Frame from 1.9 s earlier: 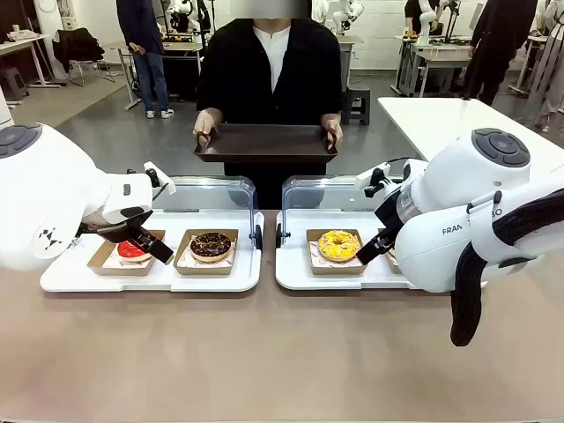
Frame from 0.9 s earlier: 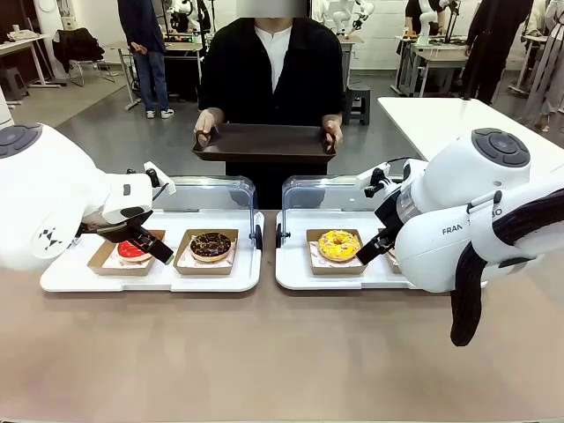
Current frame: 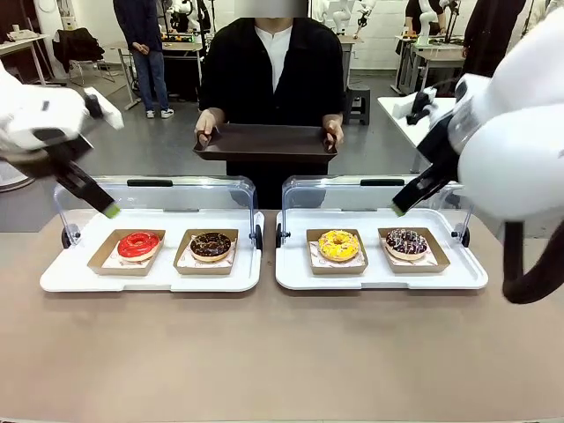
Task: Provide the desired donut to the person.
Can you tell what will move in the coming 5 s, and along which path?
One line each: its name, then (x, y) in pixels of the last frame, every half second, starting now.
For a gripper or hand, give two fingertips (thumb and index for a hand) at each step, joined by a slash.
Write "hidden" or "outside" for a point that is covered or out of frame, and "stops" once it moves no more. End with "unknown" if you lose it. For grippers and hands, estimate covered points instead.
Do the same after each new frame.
dark serving tray: (265, 143) (266, 142) (266, 141) (266, 140) (265, 140) (265, 139) (265, 139) (263, 136) (258, 133) (252, 134) (246, 136)
hand on the left: (208, 133)/(204, 141) (208, 132)/(204, 141) (208, 130)/(204, 141) (208, 130)/(204, 141) (209, 130)/(204, 140) (209, 128)/(204, 140) (208, 127)/(204, 139) (206, 126)/(201, 138) (201, 124)/(196, 136) (195, 122)/(191, 134) (190, 123)/(185, 135)
hand on the right: (330, 131)/(331, 145) (330, 131)/(331, 144) (330, 130)/(331, 144) (330, 130)/(331, 143) (330, 130)/(331, 142) (330, 129)/(331, 142) (330, 129)/(331, 142) (334, 121)/(336, 135) (339, 116)/(339, 134) (336, 134)/(327, 157) (332, 137)/(322, 161)
robot's left gripper: (117, 216)/(88, 193) (73, 177)/(42, 151) (74, 175)/(43, 149) (38, 127)/(33, 109) outside/(17, 78) outside/(19, 87) (16, 120)/(24, 106) (10, 127)/(18, 112) stops
robot's right gripper: (430, 191)/(395, 212) (466, 167)/(428, 192) (467, 162)/(429, 187) (487, 114)/(474, 125) (504, 96)/(525, 94) (499, 109)/(525, 112) (494, 128)/(514, 131) stops

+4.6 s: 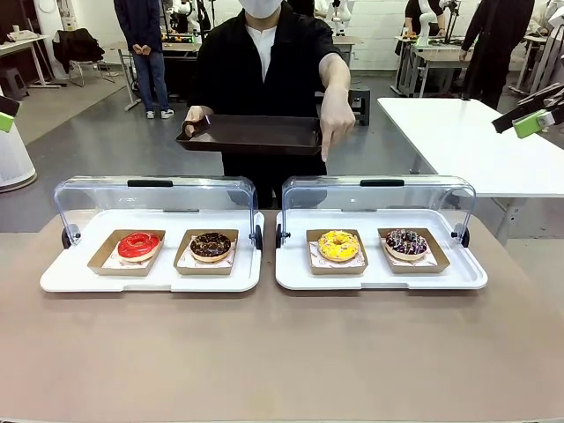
hand on the left: (194, 122)/(189, 134) (189, 123)/(184, 135) (185, 124)/(180, 137) (190, 124)/(185, 137) (198, 123)/(192, 136) (200, 123)/(194, 135) (201, 123)/(196, 135) stops
robot's right gripper: (496, 128)/(516, 131) (496, 128)/(516, 131) (496, 128)/(516, 131) (495, 128)/(515, 131) (426, 143)/(432, 151) (371, 206)/(371, 219) (361, 224)/(361, 239) (361, 226)/(362, 240) (359, 226)/(360, 241) (348, 231)/(352, 254) (348, 240)/(353, 266)

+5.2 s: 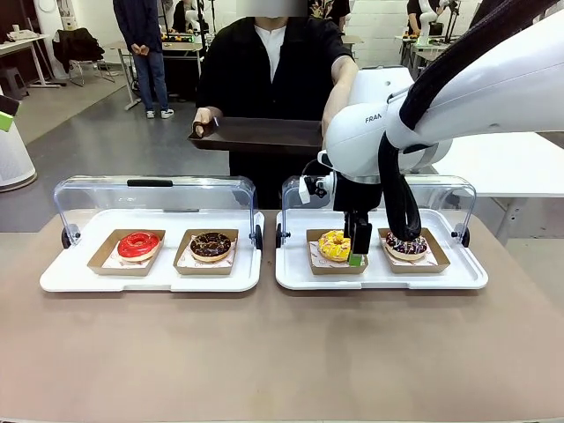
yellow donut in cardboard box: (337, 251) (337, 251) (337, 251) (337, 251) (337, 251) (337, 251) (337, 251) (337, 251) (337, 253) (355, 260) (364, 219)
robot's right gripper: (349, 239)/(353, 265) (347, 238)/(351, 264) (324, 244)/(326, 270) (323, 246)/(325, 272) (320, 255)/(323, 281) (319, 255)/(322, 281) (320, 263)/(322, 280) (321, 272)/(321, 276) (320, 271)/(320, 272) (335, 270)/(335, 271) (340, 241)/(340, 241)

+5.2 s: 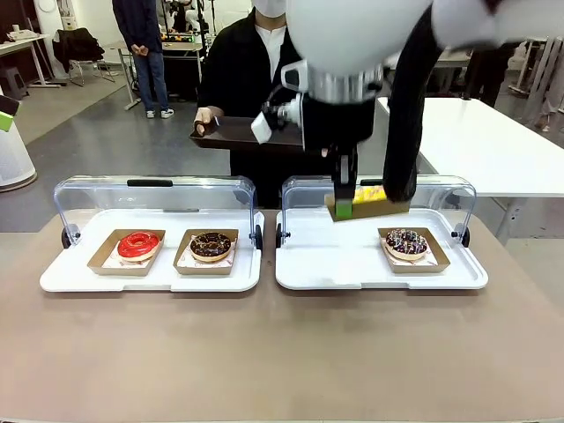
yellow donut in cardboard box: (368, 203) (369, 154) (368, 143) (366, 142) (366, 142) (357, 134) (333, 122) (315, 119) (307, 122) (299, 125) (301, 136)
dark serving tray: (261, 134) (260, 135) (263, 136) (268, 137) (271, 137) (265, 138) (265, 151) (267, 160) stops
hand on the left: (206, 123)/(201, 134) (205, 123)/(199, 135) (208, 124)/(202, 136) (211, 125)/(206, 137) (215, 122)/(209, 136) (209, 117)/(198, 136) (202, 128)/(187, 149) (199, 136)/(184, 157) stops
hand on the right: (334, 136)/(324, 157) (324, 125)/(329, 139) (329, 124)/(334, 138) (338, 126)/(339, 140) (345, 122)/(345, 138) (340, 118)/(345, 137) (344, 129)/(350, 152) (349, 137)/(353, 162) stops
robot's right gripper: (343, 218)/(343, 218) (346, 154)/(346, 155) (338, 149)/(338, 149) (339, 148)/(339, 148) (339, 148)/(339, 148) (336, 146)/(336, 146) (307, 119)/(307, 120) (286, 128)/(286, 128) (282, 129)/(282, 129) (277, 126)/(277, 126) (271, 133)/(271, 133)

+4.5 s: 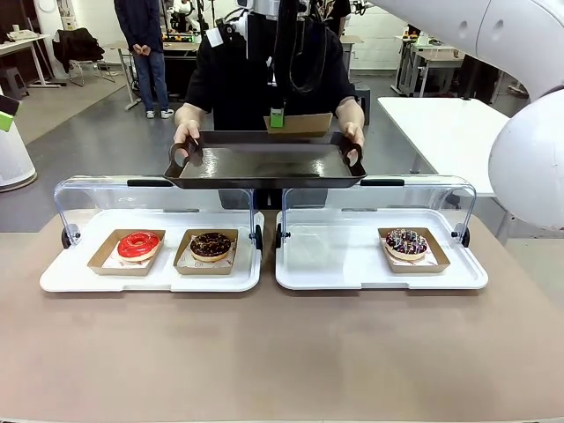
yellow donut in cardboard box: (299, 125) (301, 136) (303, 146) (307, 154) (311, 155) (311, 157) (308, 157) (308, 156) (305, 156) (304, 160) (305, 152)
hand on the right: (350, 135)/(353, 160) (349, 135)/(353, 161) (349, 135)/(352, 161) (348, 135)/(352, 161) (348, 134)/(352, 160) (346, 135)/(350, 160) (344, 135)/(348, 160) (343, 134)/(347, 158) (341, 134)/(345, 158) (340, 136)/(342, 162) (342, 130)/(344, 155)
robot's right gripper: (277, 126)/(277, 126) (271, 133)/(271, 133) (278, 152)/(278, 152) (286, 160)/(285, 160) (293, 161)/(290, 169) (292, 160)/(289, 170) (292, 154)/(288, 170) (292, 148)/(289, 165) (326, 116)/(330, 137) (375, 127)/(385, 149) (382, 138)/(392, 160)

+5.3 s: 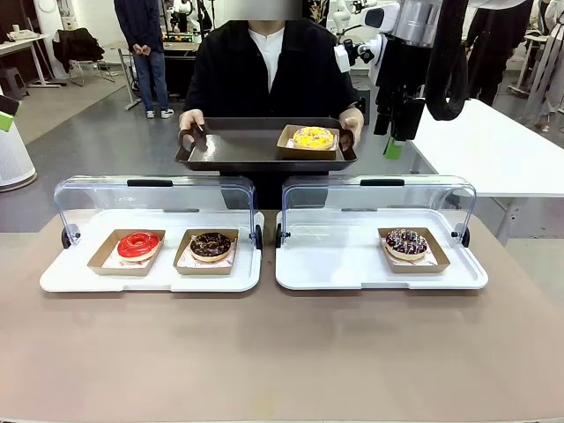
yellow donut in cardboard box: (308, 142) (316, 135) (318, 139) (319, 139) (317, 138) (314, 136) (314, 132) (316, 129) (317, 121) (316, 120) (311, 121)
dark serving tray: (266, 145) (281, 137) (284, 142) (285, 141) (283, 141) (280, 138) (278, 134) (280, 132) (282, 126) (279, 122) (275, 125)
hand on the left: (201, 123)/(189, 141) (222, 120)/(211, 137) (230, 122)/(217, 139) (231, 122)/(218, 140) (230, 123)/(217, 140) (223, 119)/(212, 137) (191, 112)/(184, 131) (132, 109)/(123, 128) (134, 128)/(125, 153) (133, 130)/(125, 156) (124, 133)/(115, 160)
hand on the right: (347, 123)/(346, 145) (344, 120)/(348, 137) (345, 123)/(349, 141) (346, 123)/(350, 142) (343, 123)/(348, 140) (340, 122)/(345, 138) (338, 119)/(345, 135) (340, 115)/(347, 131) (342, 108)/(349, 124) (342, 108)/(348, 124) (336, 108)/(344, 123)
robot's right gripper: (380, 135)/(390, 158) (380, 135)/(390, 158) (381, 132)/(390, 154) (414, 105)/(429, 121) (461, 126)/(485, 140) (465, 129)/(484, 142) (464, 133)/(482, 148) stops

